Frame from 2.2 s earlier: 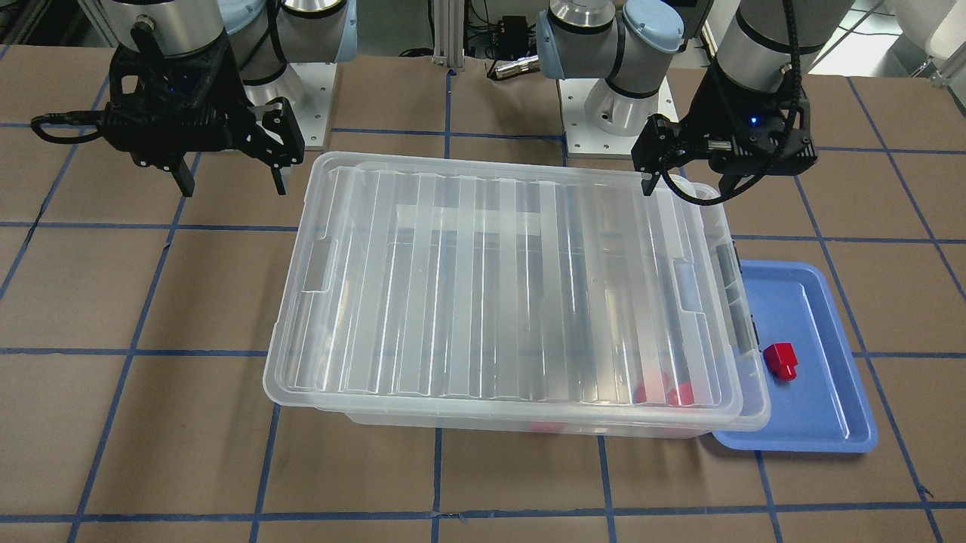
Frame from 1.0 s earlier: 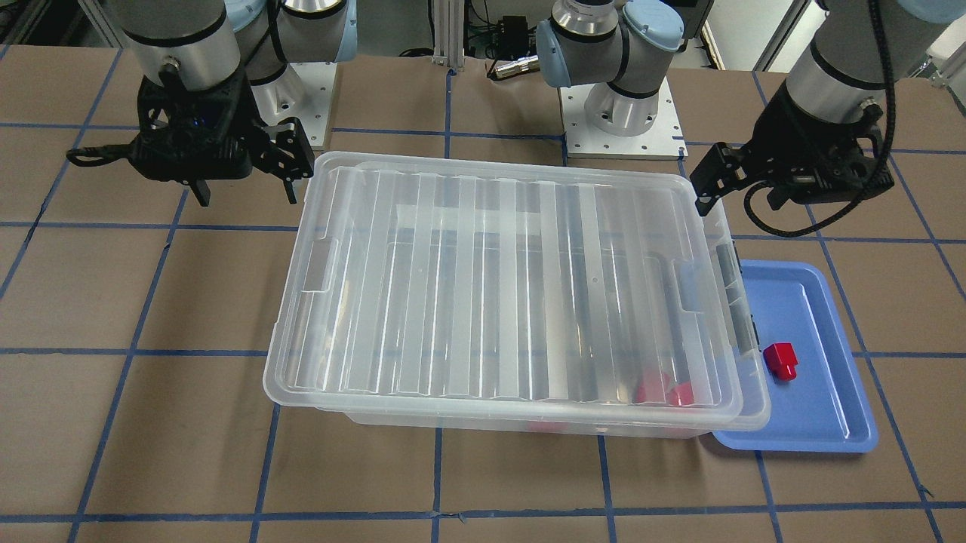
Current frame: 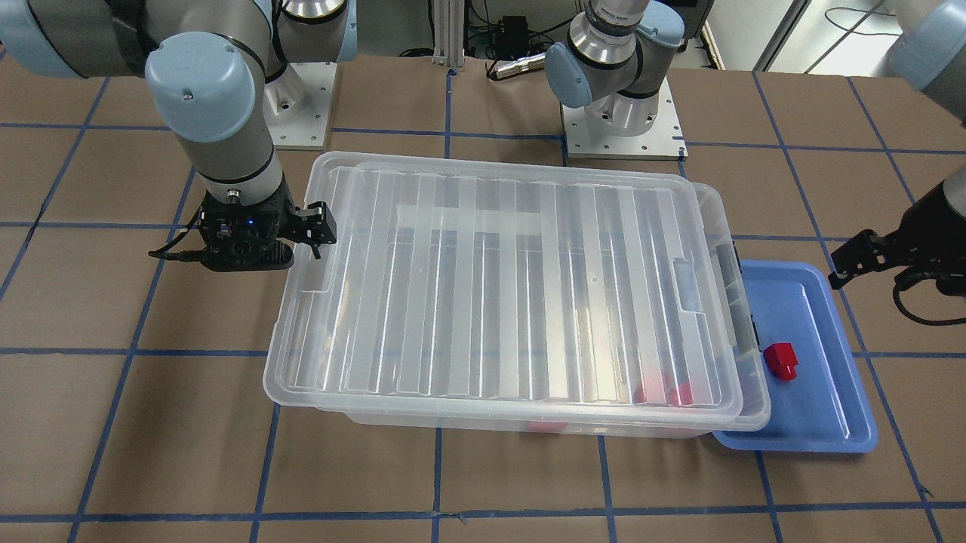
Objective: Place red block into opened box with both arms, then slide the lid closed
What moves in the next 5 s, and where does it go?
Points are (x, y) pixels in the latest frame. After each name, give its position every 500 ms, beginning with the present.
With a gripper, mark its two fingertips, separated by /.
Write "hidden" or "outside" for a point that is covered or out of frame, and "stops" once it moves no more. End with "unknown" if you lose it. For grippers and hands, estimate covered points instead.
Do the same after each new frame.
red block: (780, 360) (780, 360) (780, 360) (780, 360) (802, 363) (818, 357) (777, 322) (725, 301) (671, 295) (660, 301) (649, 307)
clear plastic box lid: (504, 282) (496, 282) (461, 280) (423, 278) (395, 277) (376, 276) (368, 275) stops
robot's left gripper: (893, 285)/(832, 284) (860, 337)/(806, 335) (822, 358)/(774, 355) (805, 363)/(760, 360) (792, 367)/(773, 366) (841, 364)/(821, 364) (815, 324)/(792, 325) (713, 297)/(689, 297) (675, 293)/(654, 294) (663, 306)/(644, 306) (651, 307)/(632, 308)
robot's right gripper: (314, 252)/(248, 255) (300, 257)/(234, 258) (252, 263)/(185, 259) (210, 262)/(139, 255) (190, 260)/(117, 253) (168, 257)/(93, 250) (160, 256)/(85, 248) (180, 246)/(102, 241) (228, 194)/(146, 189) (245, 190)/(163, 184) (245, 193)/(163, 188)

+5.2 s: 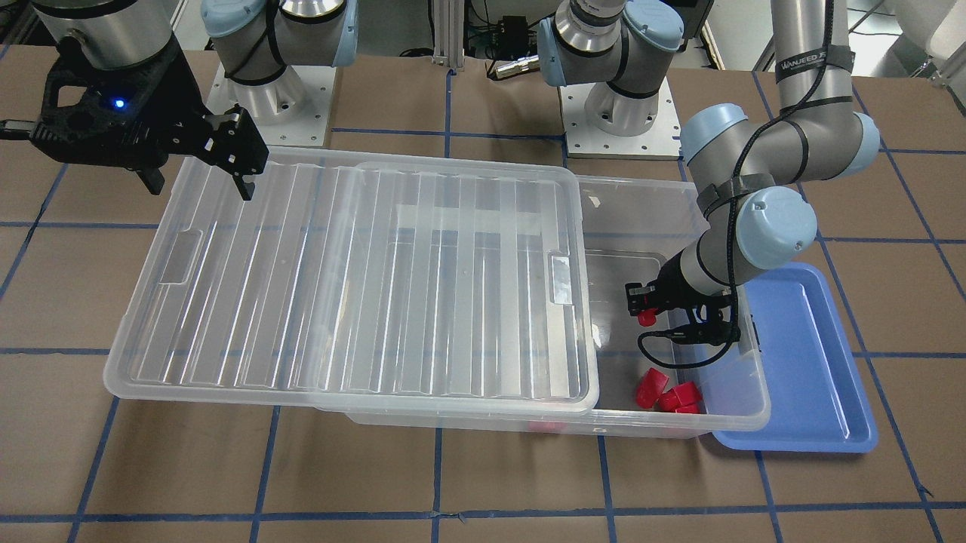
clear plastic box lid: (365, 275) (365, 275) (365, 275) (365, 275) (365, 275) (365, 275) (365, 275) (365, 275) (401, 277) (436, 279) (465, 280)
robot's left gripper: (650, 309)/(631, 310) (647, 317)/(629, 317) (645, 321)/(627, 321) (646, 321)/(625, 322) (666, 320)/(621, 321) (688, 303)/(636, 304) (729, 246)/(666, 247) (723, 186)/(653, 183) (697, 181)/(630, 175) stops
robot's right gripper: (245, 194)/(163, 188) (245, 194)/(163, 189) (245, 194)/(163, 188) (245, 194)/(162, 189) (235, 195)/(152, 188) (151, 191)/(64, 186) (123, 208)/(47, 206) (149, 229)/(82, 226) (171, 233)/(107, 232) (220, 237)/(156, 237) (266, 243)/(202, 242)

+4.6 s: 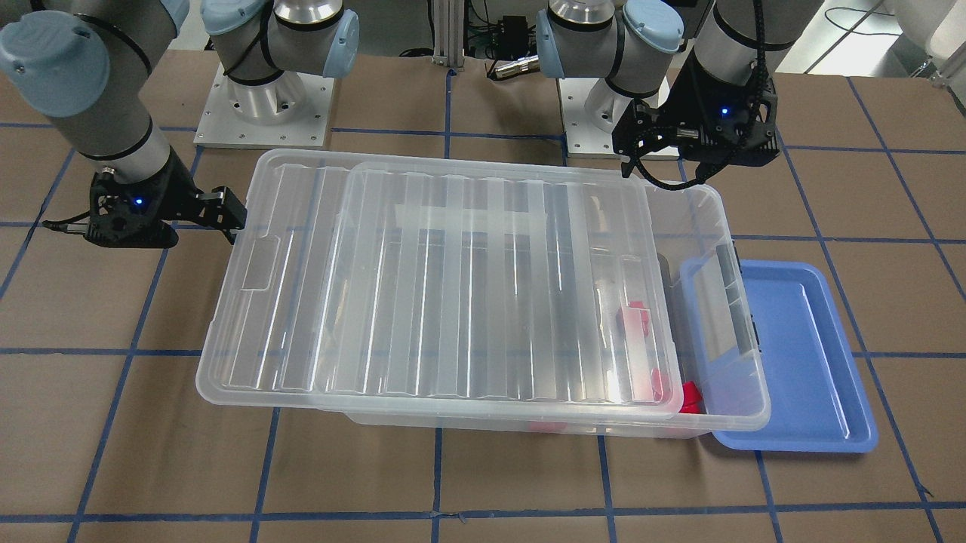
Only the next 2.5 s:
clear plastic box lid: (445, 279) (471, 280) (498, 282) stops
robot's right gripper: (233, 238)/(169, 238) (275, 246)/(212, 245) (290, 253)/(226, 252) (278, 245)/(208, 243) (268, 191)/(187, 189) (269, 185)/(188, 184)

